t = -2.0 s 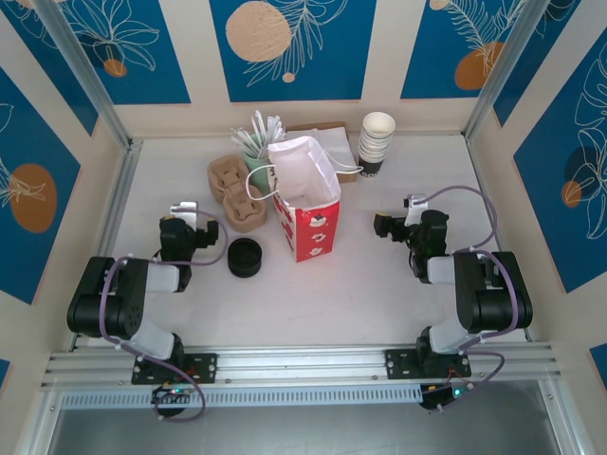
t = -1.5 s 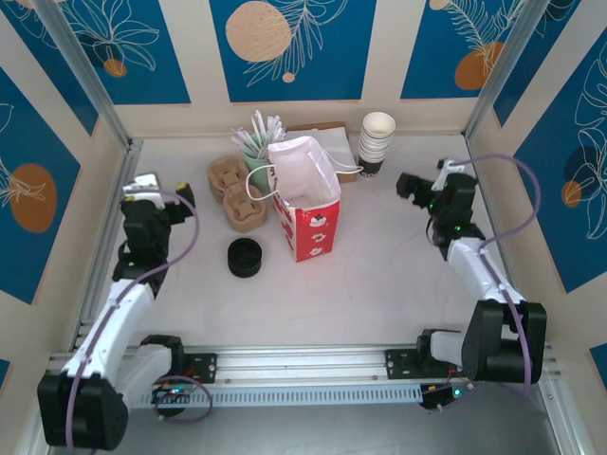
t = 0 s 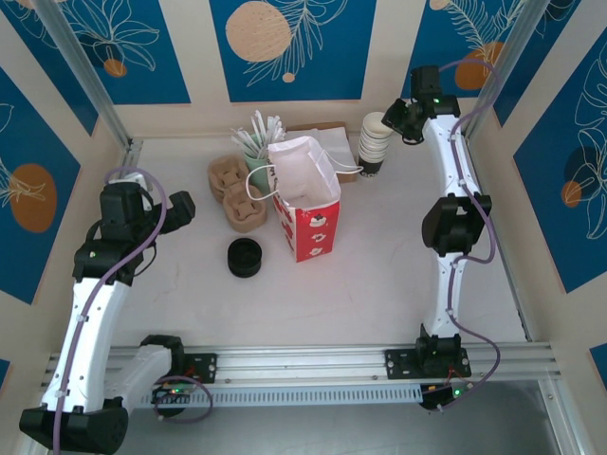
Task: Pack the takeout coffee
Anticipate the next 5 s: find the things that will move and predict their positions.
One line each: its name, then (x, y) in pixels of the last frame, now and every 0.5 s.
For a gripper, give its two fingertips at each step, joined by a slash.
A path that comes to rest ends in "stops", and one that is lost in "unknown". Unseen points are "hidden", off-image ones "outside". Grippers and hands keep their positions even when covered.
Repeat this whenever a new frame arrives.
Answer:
green paper cup: (377, 133) (376, 133) (377, 127) (384, 106) (396, 111) (392, 182) (373, 242) (353, 266) (336, 275) (324, 280) (323, 280)
robot's left gripper: (149, 214)/(185, 200) (149, 216)/(185, 203) (148, 217)/(184, 204) (143, 210)/(180, 196) (144, 206)/(181, 194) (161, 212)/(194, 202) (184, 233)/(211, 223) (202, 253)/(230, 245) (206, 255)/(233, 246) (211, 256)/(235, 249) (220, 252)/(234, 249)
robot's right gripper: (388, 122)/(399, 128) (389, 123)/(397, 128) (394, 120)/(394, 121) (401, 104)/(401, 104) (425, 89)/(425, 90) (423, 183)/(423, 183) (392, 245)/(392, 245) (374, 261)/(374, 261) (355, 269)/(355, 269) (343, 271)/(344, 271) (333, 268)/(347, 269)

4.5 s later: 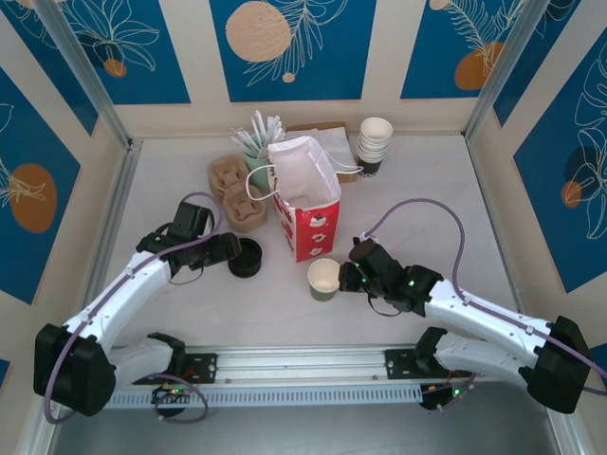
black plastic cup lid: (245, 254) (245, 254) (245, 254) (245, 254) (246, 254) (246, 250) (246, 246) (267, 255) (291, 264) (305, 266) (320, 267)
robot's left gripper: (211, 256)/(235, 249) (220, 252)/(234, 249) (223, 246)/(236, 245) (225, 249)/(235, 248) (228, 250)/(235, 250) (230, 250)/(234, 250) (228, 244)/(231, 244) (240, 252)/(243, 253) (273, 259)/(276, 260) (294, 260)/(297, 261) (304, 260)/(307, 261)
robot's right gripper: (343, 272)/(344, 272) (334, 269)/(347, 270) (342, 259)/(358, 261) (357, 258)/(373, 261) (359, 262)/(375, 265) (359, 262)/(375, 265) (355, 262)/(369, 266) (339, 258)/(353, 261) (328, 259)/(344, 262) (326, 261)/(342, 264) (332, 262)/(344, 264)

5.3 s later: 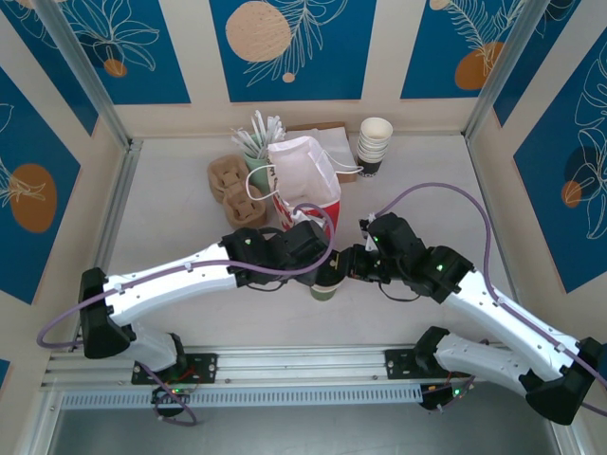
black plastic cup lid: (328, 268) (343, 263) (352, 265) (352, 269) (352, 269) (351, 269) (350, 269) (349, 267) (347, 262) (344, 258) (333, 257)
robot's left gripper: (308, 261)/(311, 262) (311, 253)/(327, 261) (314, 235)/(331, 258) (326, 250)/(327, 280) (335, 264)/(332, 287) (341, 262)/(337, 279) (340, 265)/(337, 278) (338, 271)/(337, 274) (338, 262)/(338, 263) (334, 257)/(334, 257) (328, 252)/(328, 252)
robot's right gripper: (339, 262)/(343, 263) (353, 264)/(354, 264) (368, 265)/(368, 265) (364, 273)/(364, 273) (361, 272)/(362, 272) (359, 274)/(360, 274) (358, 273)/(358, 273) (358, 273)/(359, 273) (361, 256)/(375, 261) (372, 246)/(386, 249) (371, 244)/(383, 249)

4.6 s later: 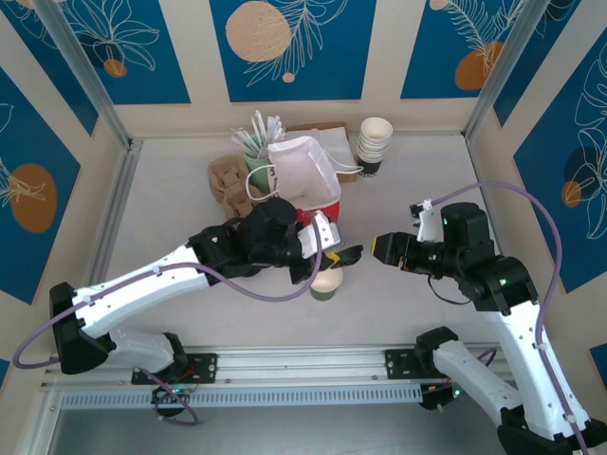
black plastic cup lid: (343, 257) (331, 257) (326, 266) (324, 268) (322, 270) (322, 270) (324, 271) (326, 272) stops
robot's left gripper: (335, 256)/(335, 256) (323, 253)/(323, 253) (317, 259)/(317, 259) (313, 260)/(313, 260) (309, 263)/(310, 263) (308, 263)/(312, 263) (305, 267)/(310, 266) (306, 268)/(311, 267) (306, 268)/(312, 267) (307, 271)/(313, 270) (303, 273)/(312, 272)
robot's right gripper: (373, 245)/(386, 248) (370, 244)/(382, 250) (362, 252)/(372, 260) (356, 256)/(365, 265) (350, 257)/(359, 266) (346, 259)/(355, 268) (342, 260)/(352, 270) (340, 261)/(350, 270) stops

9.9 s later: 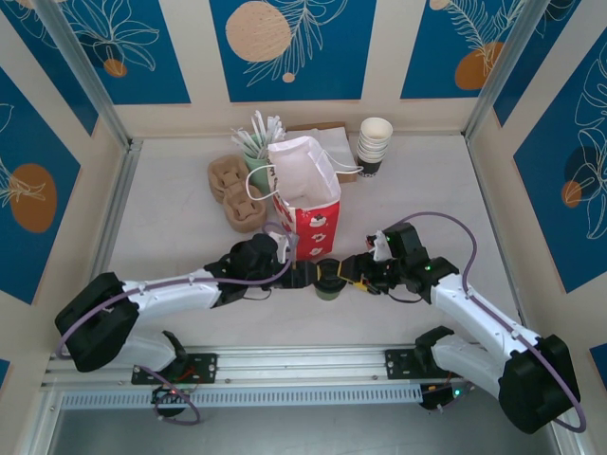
green paper cup: (329, 280) (328, 279) (324, 279) (317, 279) (299, 282) (295, 282) stops
black plastic cup lid: (329, 275) (329, 274) (325, 273) (317, 274) (299, 277) (294, 277) stops
robot's left gripper: (305, 275)/(319, 274) (302, 275)/(316, 274) (278, 268)/(295, 270) (261, 270)/(280, 271) (258, 272)/(277, 273) (254, 272)/(273, 273) (244, 256)/(265, 254) (230, 232)/(251, 225) (210, 214)/(230, 203) (213, 208)/(229, 198) (219, 209)/(232, 201)
robot's right gripper: (339, 273)/(350, 280) (339, 272)/(351, 280) (335, 268)/(347, 276) (324, 272)/(335, 278) (306, 274)/(316, 280) (295, 273)/(307, 280) (307, 266)/(321, 274) (322, 246)/(335, 254) (358, 198)/(370, 207) (370, 180)/(379, 189) (370, 180)/(379, 189)

